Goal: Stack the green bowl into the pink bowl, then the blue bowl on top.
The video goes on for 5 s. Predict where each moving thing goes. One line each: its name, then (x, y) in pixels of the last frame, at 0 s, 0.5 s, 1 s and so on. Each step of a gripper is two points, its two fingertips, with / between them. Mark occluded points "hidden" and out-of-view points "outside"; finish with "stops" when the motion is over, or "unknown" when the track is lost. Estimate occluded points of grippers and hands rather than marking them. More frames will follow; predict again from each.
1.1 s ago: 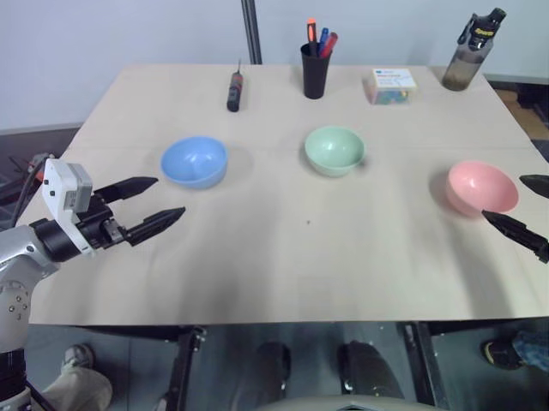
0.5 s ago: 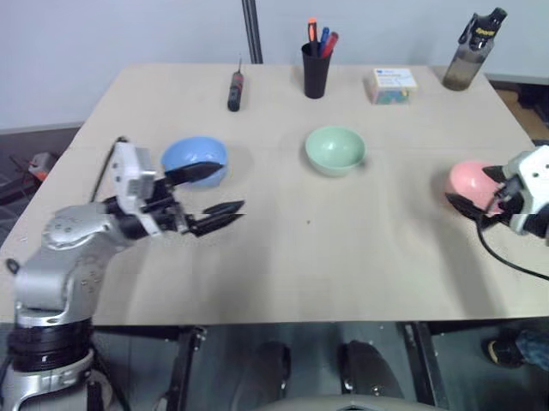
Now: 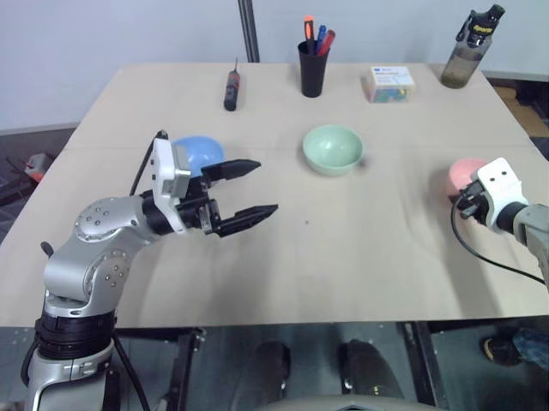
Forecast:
pink bowl: (481, 187) (424, 193) (339, 208) (321, 210) (318, 210) (316, 210) (319, 209) (320, 209) (320, 209) (320, 209) (326, 209)
green bowl: (335, 151) (335, 151) (335, 151) (333, 150) (330, 149) (338, 150) (323, 184) (319, 206) (321, 205) (321, 205) (328, 203)
blue bowl: (194, 162) (194, 162) (194, 162) (191, 162) (186, 163) (184, 163) (188, 161) (190, 160) (189, 160) (181, 150) (291, 134)
left gripper: (262, 164)/(279, 206) (252, 162)/(271, 201) (240, 158)/(262, 195) (232, 160)/(256, 196) (225, 162)/(250, 197) (220, 160)/(248, 195) (210, 149)/(242, 180) (195, 144)/(227, 169) (190, 167)/(204, 177) (196, 168)/(202, 175) (296, 162)/(300, 172)
right gripper: (464, 187)/(453, 199) (398, 206)/(393, 220) (323, 224)/(317, 249) (316, 205)/(309, 235) (325, 178)/(322, 198) (335, 173)/(334, 181) (323, 196)/(325, 212) (319, 192)/(319, 227) (327, 134)/(311, 185) (334, 141)/(316, 191) (404, 172)/(379, 214)

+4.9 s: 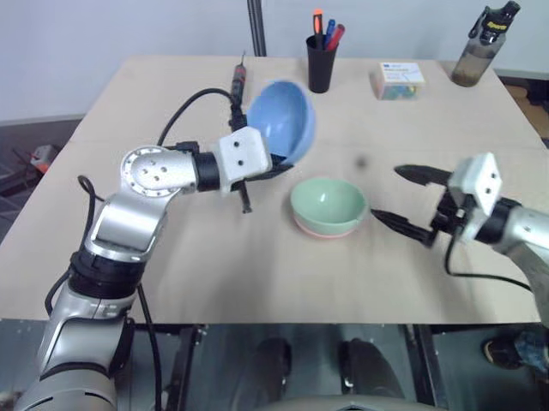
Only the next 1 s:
green bowl: (328, 205) (331, 193) (320, 197)
blue bowl: (280, 123) (331, 176) (320, 184)
left gripper: (287, 158)/(293, 164) (335, 175)/(329, 204) (245, 165)/(260, 205)
right gripper: (394, 169)/(371, 211) (444, 187)/(413, 229) (429, 185)/(406, 225)

